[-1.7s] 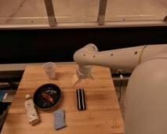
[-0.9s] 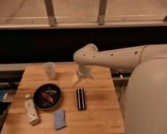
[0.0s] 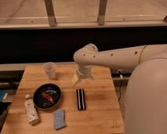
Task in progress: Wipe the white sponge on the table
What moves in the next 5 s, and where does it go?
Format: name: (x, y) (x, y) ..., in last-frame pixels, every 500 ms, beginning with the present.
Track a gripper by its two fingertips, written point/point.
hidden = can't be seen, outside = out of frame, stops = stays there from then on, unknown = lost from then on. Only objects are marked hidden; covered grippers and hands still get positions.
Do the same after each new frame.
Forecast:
robot's right gripper: (74, 86)/(90, 79) (74, 86)/(90, 79) (72, 88)/(88, 80) (59, 99)/(74, 88) (53, 108)/(68, 96) (53, 111)/(67, 99) (53, 114)/(68, 101) (54, 117)/(68, 105) (53, 119)/(67, 108) (57, 116)/(64, 111) (59, 114)/(60, 113)

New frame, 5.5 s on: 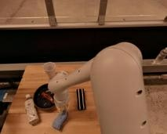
blue-gray sponge: (60, 121) (64, 113) (68, 105) (70, 100) (61, 109) (63, 120) (73, 121) (74, 110) (68, 104) (61, 110) (64, 118)
black and white striped eraser: (81, 99) (82, 98) (83, 97) (84, 95) stops
robot's right gripper: (62, 112)/(63, 111) (76, 107)/(77, 106) (81, 98)/(81, 97) (72, 91)/(73, 91) (61, 99)/(62, 99) (65, 111)/(66, 111) (78, 113)/(79, 112) (79, 102)/(80, 101) (71, 95)/(72, 94) (63, 100)/(64, 100) (66, 111)/(67, 110)

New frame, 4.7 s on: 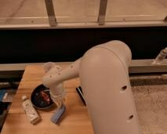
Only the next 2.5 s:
blue-gray sponge: (58, 115) (67, 120) (72, 110) (68, 103) (66, 101) (65, 101)
robot's right gripper: (61, 106)/(62, 105) (72, 112)/(73, 111) (78, 103)/(79, 103) (71, 94)/(72, 93) (67, 94)/(70, 92) (62, 97)/(74, 89)

